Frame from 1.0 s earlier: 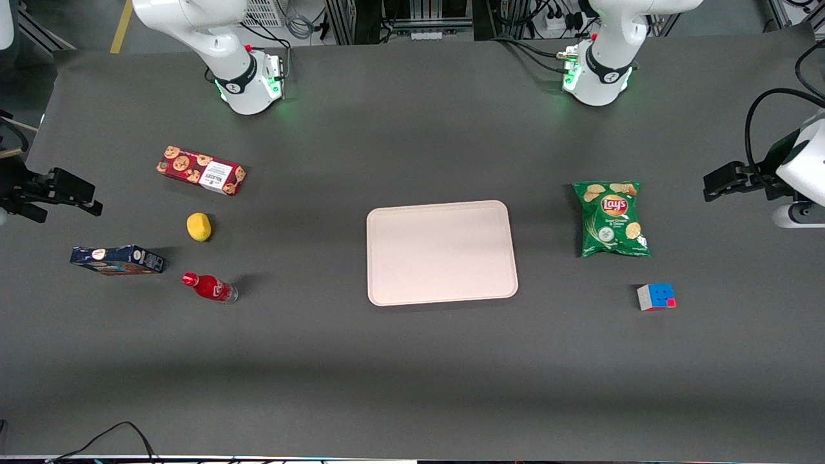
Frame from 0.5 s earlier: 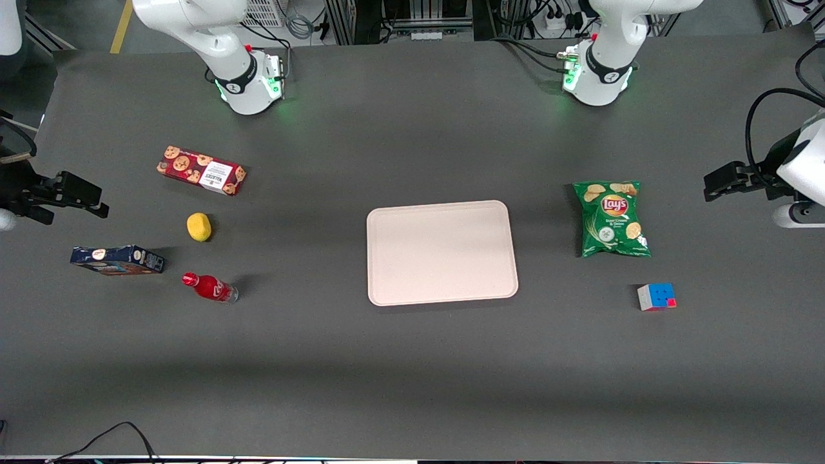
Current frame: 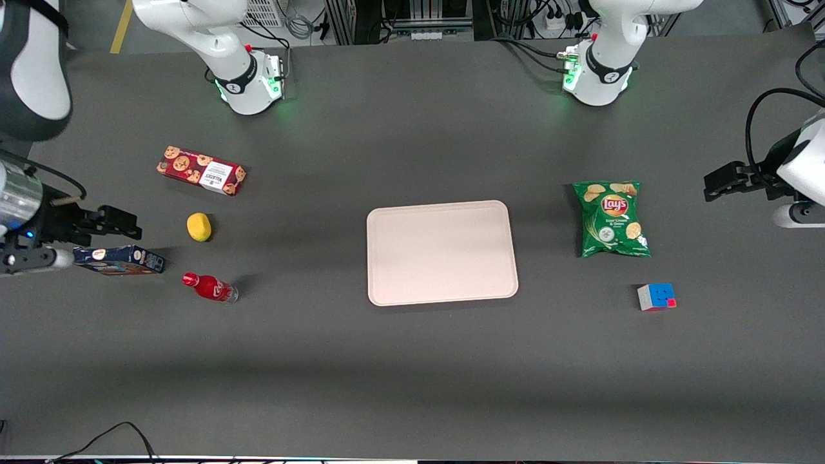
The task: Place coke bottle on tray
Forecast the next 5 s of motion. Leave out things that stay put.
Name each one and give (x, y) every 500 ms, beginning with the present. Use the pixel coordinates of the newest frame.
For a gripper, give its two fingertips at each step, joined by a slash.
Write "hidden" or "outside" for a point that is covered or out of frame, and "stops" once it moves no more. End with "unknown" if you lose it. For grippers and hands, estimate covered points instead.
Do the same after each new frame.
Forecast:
red coke bottle: (210, 287) (210, 287) (210, 287) (211, 287) (211, 281) (234, 265) (312, 256) (368, 253) (379, 263) (386, 267) (387, 268)
gripper: (94, 243)/(140, 236) (146, 287)/(187, 281) (175, 288)/(213, 282) (184, 287)/(210, 283) (193, 284)/(206, 281) (180, 252)/(195, 249) (273, 226)/(289, 224) (366, 251)/(381, 252) (372, 259)/(386, 260) (370, 261)/(394, 262) (323, 268)/(365, 275)

